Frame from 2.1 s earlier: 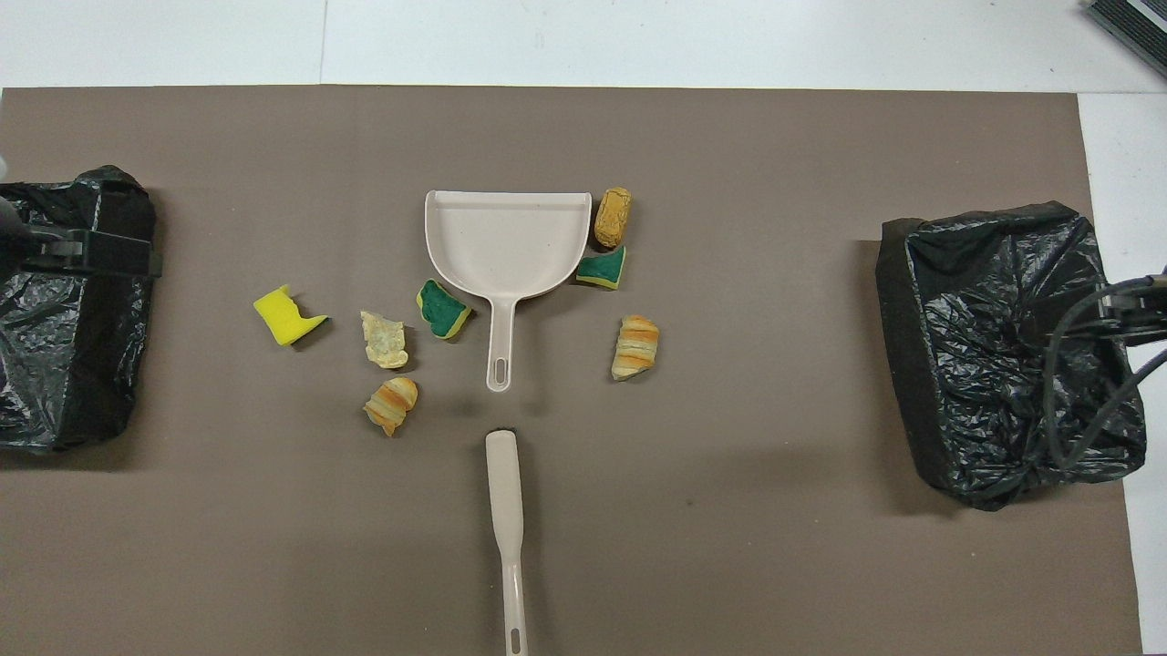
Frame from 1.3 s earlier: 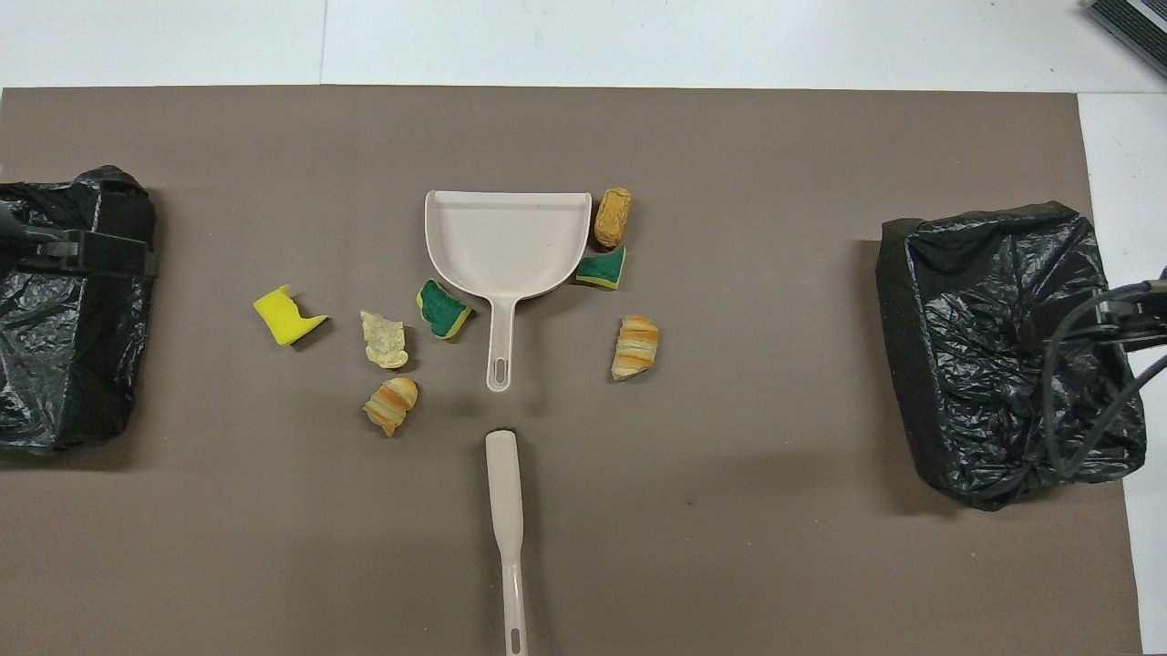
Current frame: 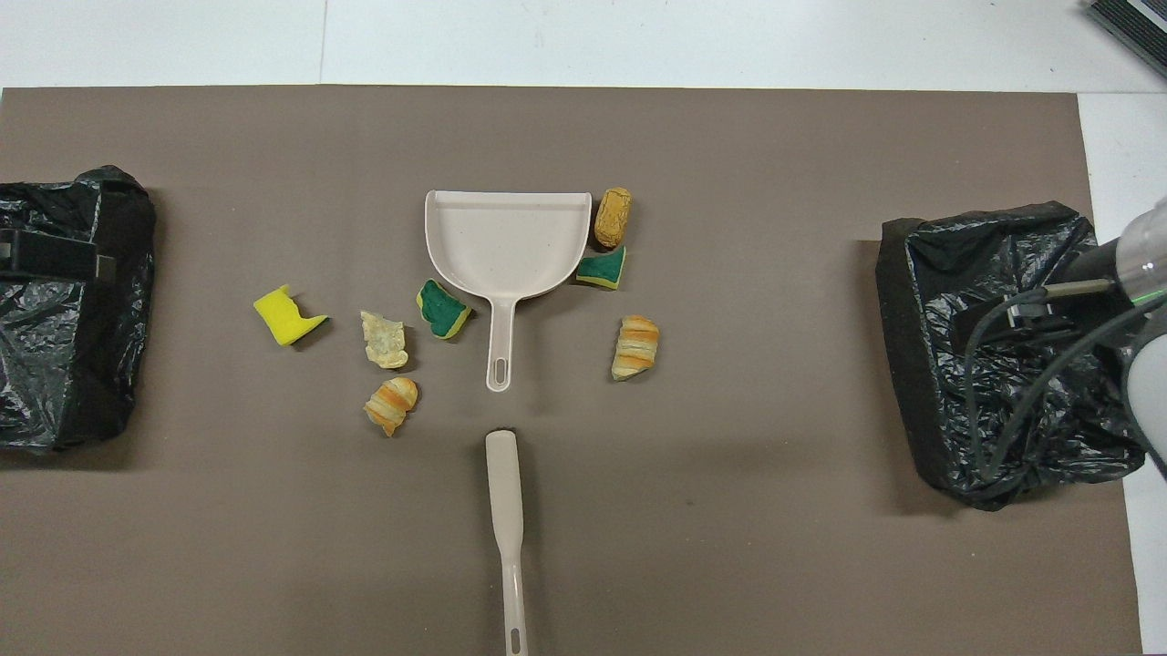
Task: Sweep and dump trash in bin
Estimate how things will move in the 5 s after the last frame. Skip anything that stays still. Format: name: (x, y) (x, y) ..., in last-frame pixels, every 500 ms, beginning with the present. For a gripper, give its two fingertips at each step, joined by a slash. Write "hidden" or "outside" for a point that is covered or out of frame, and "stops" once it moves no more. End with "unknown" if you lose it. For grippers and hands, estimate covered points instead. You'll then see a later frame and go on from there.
beige hand brush: (507, 539) (507, 539) (507, 539) (507, 539) (507, 539) (507, 539) (505, 536) (492, 521) (387, 456) (269, 370) (210, 323)
robot's left gripper: (101, 269)/outside (102, 272)/outside (224, 313)/(122, 308) (392, 445)/(301, 439) (496, 537)/(416, 530) (543, 591)/(472, 583) (537, 587)/(488, 581) (504, 559)/(485, 559) (411, 494)/(390, 497) (283, 410)/(262, 413) (205, 349)/(184, 350)
robot's right gripper: (1046, 335)/(955, 341) (947, 313)/(866, 325) (912, 307)/(833, 317) (873, 299)/(797, 305) (764, 295)/(690, 301) (685, 304)/(612, 303) (663, 305)/(592, 302) (662, 320)/(591, 320) (660, 328)/(590, 331) (588, 350)/(523, 356) (539, 329)/(482, 340)

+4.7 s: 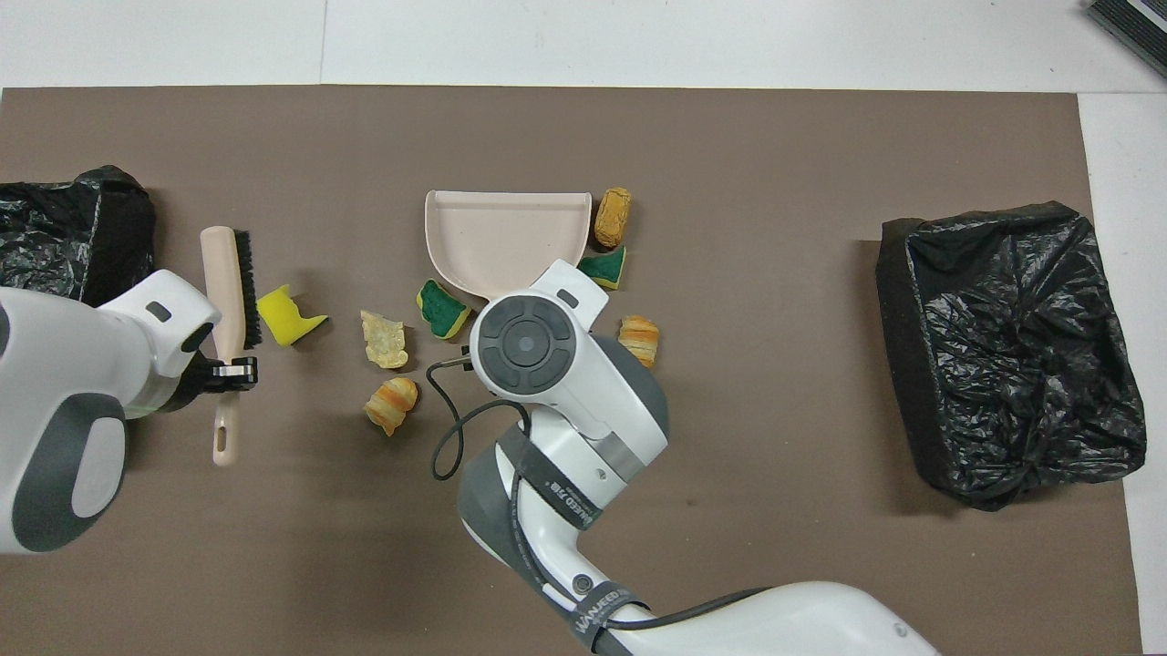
beige dustpan: (507, 266) (507, 266) (500, 260) (518, 238) (566, 251) (576, 310) (557, 352) (536, 353) (524, 346) stops
beige hand brush: (226, 339) (201, 314) (192, 310) (198, 325) (206, 339) (207, 346) (208, 354) (277, 362) (387, 388) (427, 425) (402, 466)
yellow sponge piece: (286, 315) (286, 315) (286, 315) (286, 315) (286, 315) (286, 315) (286, 315) (331, 328) (429, 357) (478, 375) (472, 374)
pale crumpled chip: (383, 339) (383, 339) (383, 339) (383, 339) (383, 339) (383, 339) (383, 339) (390, 340) (466, 357) (516, 376) (512, 374)
green and yellow sponge piece: (441, 308) (441, 308) (437, 319) (434, 329) (434, 330) (434, 330) (434, 330) (435, 329) (493, 323) (528, 324) (523, 315)
robot's left gripper: (242, 379)/(221, 381) (198, 343)/(177, 344) (199, 346)/(179, 346) (204, 363)/(183, 363) (212, 377)/(191, 378) (211, 383)/(190, 384) (213, 392)/(193, 394) (271, 394)/(251, 396) (400, 423)/(381, 422) (452, 433)/(432, 433) (419, 494)/(399, 503)
robot's right gripper: (560, 346)/(498, 354) (533, 333)/(478, 344) (521, 343)/(496, 348) (549, 316)/(526, 325) (664, 288)/(648, 309) (673, 307)/(669, 333) (636, 333)/(638, 358) (623, 322)/(624, 346) (611, 317)/(613, 341) stops

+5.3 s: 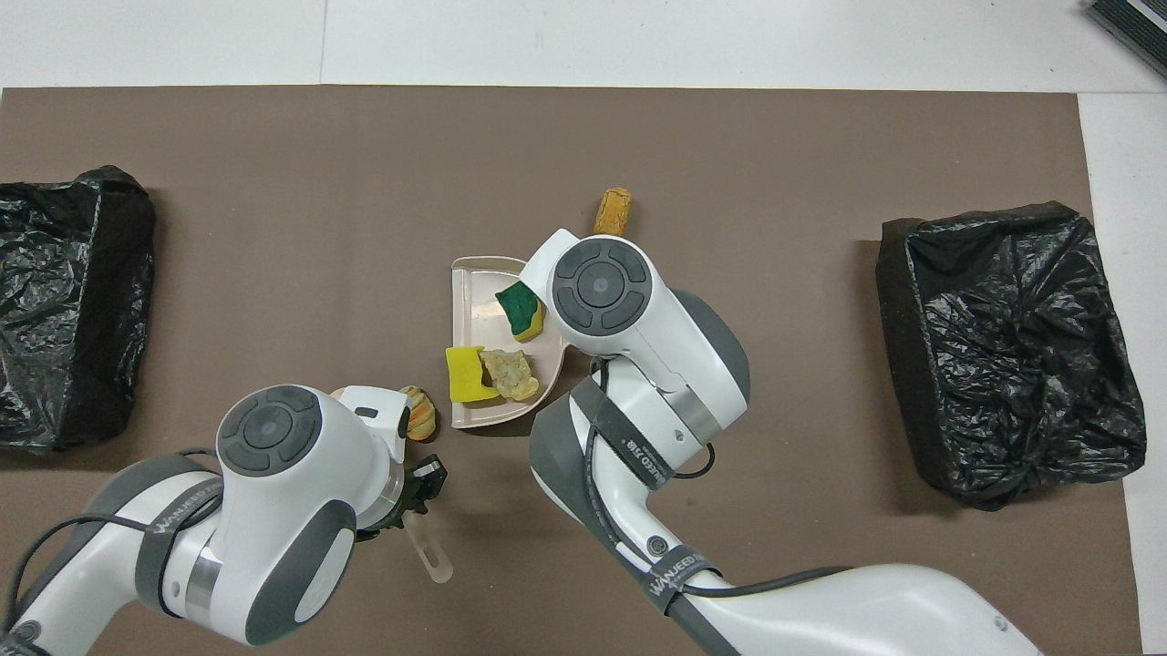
beige dustpan: (522, 343) (522, 343) (522, 343) (523, 341) (527, 337) (569, 303) (685, 253) (844, 234) (990, 266) (1073, 314) (1105, 343)
beige hand brush: (388, 488) (423, 413) (453, 376) (476, 387) (439, 404) (455, 483) (510, 560) (525, 582) (522, 572) stops
yellow sponge piece: (469, 374) (470, 370) (506, 344) (527, 346) (527, 343) (575, 309) (695, 261) (856, 243) (999, 272) (1052, 319) (1035, 353)
pale crumpled chip: (511, 374) (512, 374) (540, 358) (550, 357) (553, 356) (601, 324) (723, 278) (885, 262) (1028, 288) (1095, 335) (1062, 358)
green and yellow sponge piece: (520, 310) (520, 310) (524, 301) (534, 304) (536, 301) (582, 268) (698, 214) (852, 193) (992, 223) (1057, 271) (1039, 300)
small croissant piece: (414, 414) hidden (494, 326) (513, 338) (507, 338) (547, 309) (658, 262) (810, 245) (949, 272) (1002, 314) (994, 364)
robot's left gripper: (419, 504)/(402, 516) (457, 434)/(442, 445) (475, 404)/(457, 407) (492, 423)/(474, 423) (447, 437)/(427, 437) (476, 527)/(455, 529) (543, 621)/(522, 624) (544, 630)/(524, 632) (544, 593)/(490, 599) (513, 479)/(435, 480) (374, 381)/(286, 375)
robot's right gripper: (611, 314)/(613, 339) (611, 315)/(613, 339) (612, 314)/(614, 339) (616, 314)/(618, 338) (617, 314)/(619, 338) (670, 273)/(672, 297) (792, 224)/(793, 251) (987, 200)/(989, 228) (1156, 231)/(1159, 259) outside outside

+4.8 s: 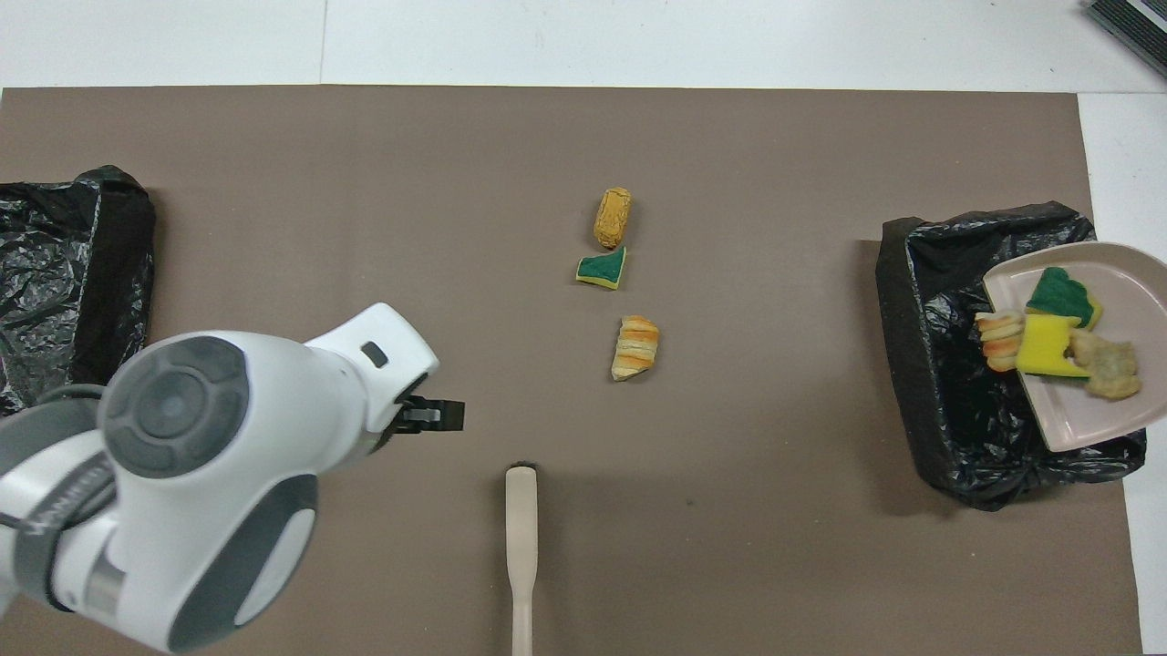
beige dustpan: (1098, 341) (1112, 346) (1099, 340) (930, 289) (764, 240) (614, 219) (516, 236) (509, 256) stops
yellow sponge piece: (1050, 346) (1018, 361) (994, 372) (994, 372) hidden (994, 372) stops
pale crumpled chip: (1105, 363) (1015, 353) (950, 346) (950, 346) hidden (950, 346) stops
green and yellow sponge piece: (1065, 297) (1010, 303) (970, 308) hidden hidden (970, 308) stops
small croissant piece: (1001, 339) (985, 391) (974, 428) (974, 428) hidden (974, 428) stops
robot's left gripper: (444, 414)/(360, 412) (298, 354)/(201, 344) (182, 304)/(66, 280) (159, 278)/(51, 263) (156, 277)/(46, 261) (155, 277)/(45, 261) (154, 275)/(44, 259) (152, 274)/(42, 258) (159, 230)/(48, 214) (332, 210)/(243, 195) (473, 253)/(397, 248)
robot's right gripper: outside outside outside (1103, 296)/(1095, 326) (884, 285)/(866, 309) (685, 291)/(662, 305) (558, 323)/(534, 332) (524, 333)/(500, 336) (564, 337)/(500, 340) (559, 437)/(482, 441) (576, 578)/(501, 581)

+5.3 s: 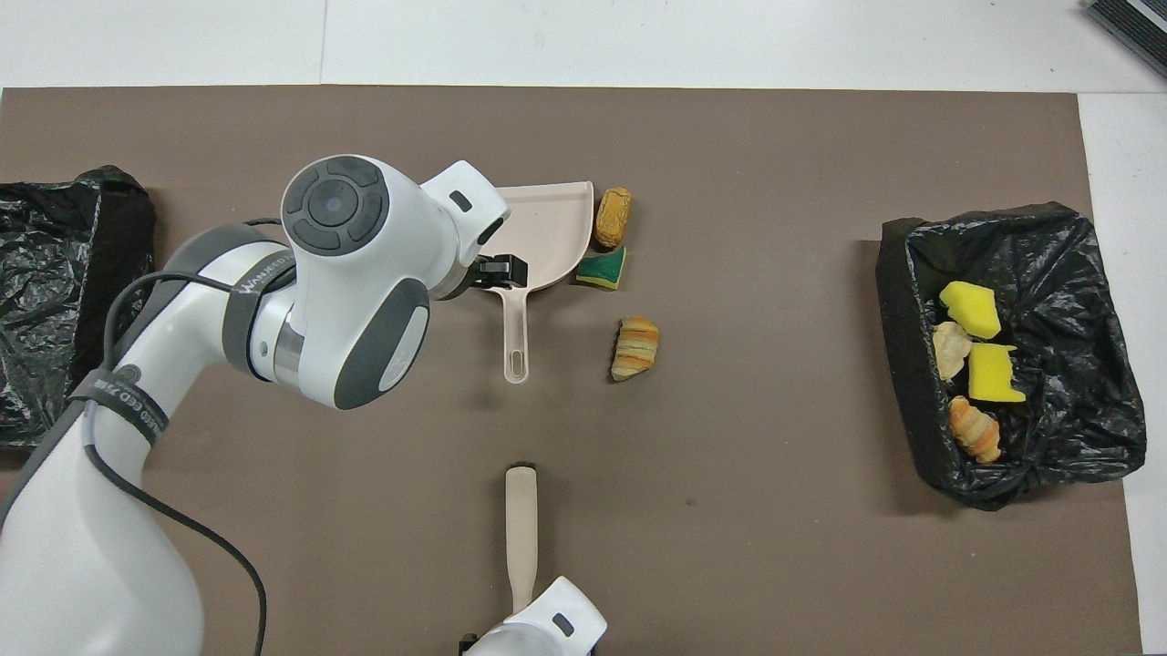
beige dustpan: (512, 257) (512, 257) (502, 245) (469, 223) (448, 235) (461, 272) (469, 290) (470, 294) (466, 297) (460, 298) (452, 295)
beige hand brush: (522, 572) (525, 570) (540, 550) (587, 494) (656, 403) (701, 313) (715, 273) (684, 284) (639, 289) (581, 301) (524, 343)
golden brown nugget: (613, 215) (613, 215) (613, 215) (613, 215) (613, 215) (613, 215) (613, 215) (613, 215) (578, 218) (525, 223) (457, 235)
green and yellow sponge wedge: (602, 268) (602, 268) (602, 268) (602, 268) (602, 268) (602, 268) (602, 268) (602, 268) (586, 285) (549, 307) (457, 328)
robot's left gripper: (506, 279)/(436, 278) (548, 311)/(482, 311) (520, 315)/(485, 312) (431, 277)/(409, 269) (392, 287)/(376, 269) (389, 305)/(382, 283) (392, 319)/(386, 297) (392, 323)/(386, 301) (390, 326)/(384, 304) (386, 325)/(379, 304) (377, 323)/(370, 302)
robot's right gripper: (571, 637)/(500, 637) (551, 641)/(521, 641) (541, 617)/(520, 616) (588, 563)/(568, 562) (680, 466)/(659, 466) (724, 360)/(703, 363) (735, 333)/(715, 336) (700, 343)/(681, 347) (679, 316)/(662, 321) (600, 351)/(582, 355) (526, 406)/(506, 410)

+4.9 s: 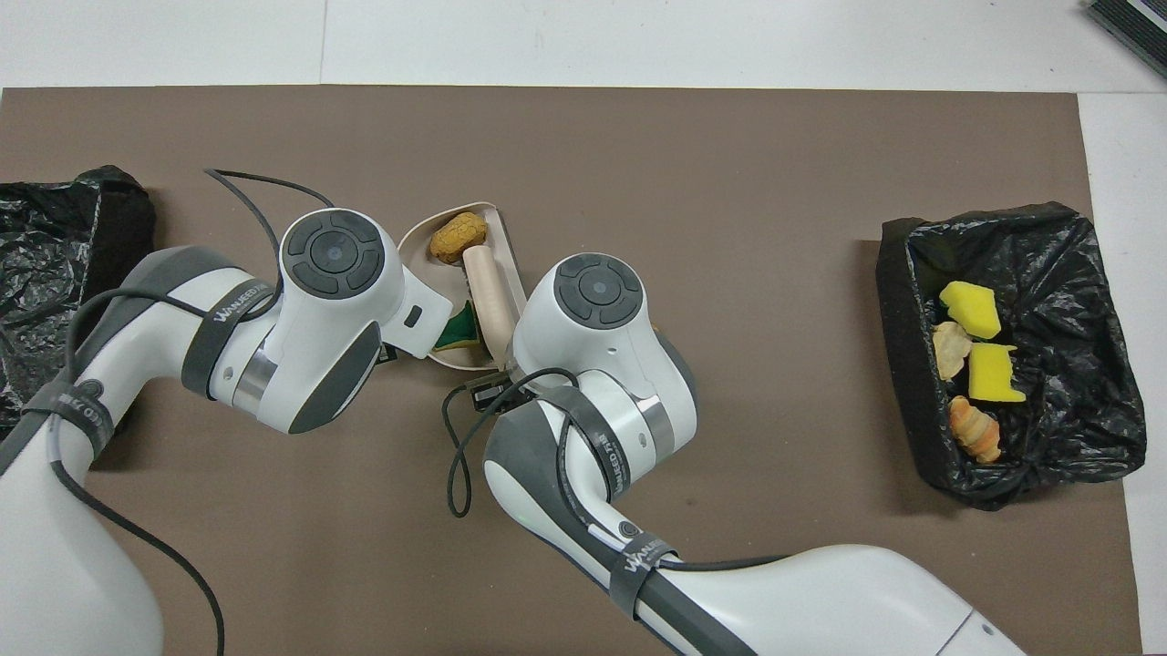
beige dustpan: (452, 295) (452, 295) (474, 323) (503, 356) (503, 359) (496, 355) (458, 334) (338, 282) (138, 250) hidden hidden
beige hand brush: (503, 346) (615, 328) (709, 339) (731, 374) (645, 381) (554, 411) (607, 380) (592, 408) (534, 490) (519, 514) (518, 520)
golden brown nugget: (458, 235) (452, 235) (476, 263) (509, 294) (509, 298) (508, 294) (478, 277) (362, 222) (162, 186) hidden hidden
green and yellow sponge wedge: (458, 328) (454, 330) (476, 358) (505, 389) (506, 392) (490, 376) (445, 360) (322, 313) (123, 289) hidden hidden
striped croissant piece: hidden hidden (634, 346) (633, 347) (612, 351) (520, 345) (488, 329) (372, 279) (178, 249) hidden hidden
robot's left gripper: (378, 324)/(372, 302) (374, 324)/(367, 302) (393, 353)/(388, 331) (424, 382)/(419, 360) (425, 387)/(420, 365) (424, 381)/(419, 359) (379, 345)/(379, 323) (241, 291)/(241, 267) (21, 269)/(18, 241) outside outside
robot's right gripper: (526, 401)/(507, 406) (634, 391)/(612, 394) (746, 399)/(726, 399) (749, 428)/(730, 428) (649, 441)/(630, 440) (555, 484)/(535, 485) (612, 449)/(592, 450) (618, 471)/(596, 473) (542, 574)/(520, 576) (532, 590)/(511, 592) (551, 573)/(500, 576)

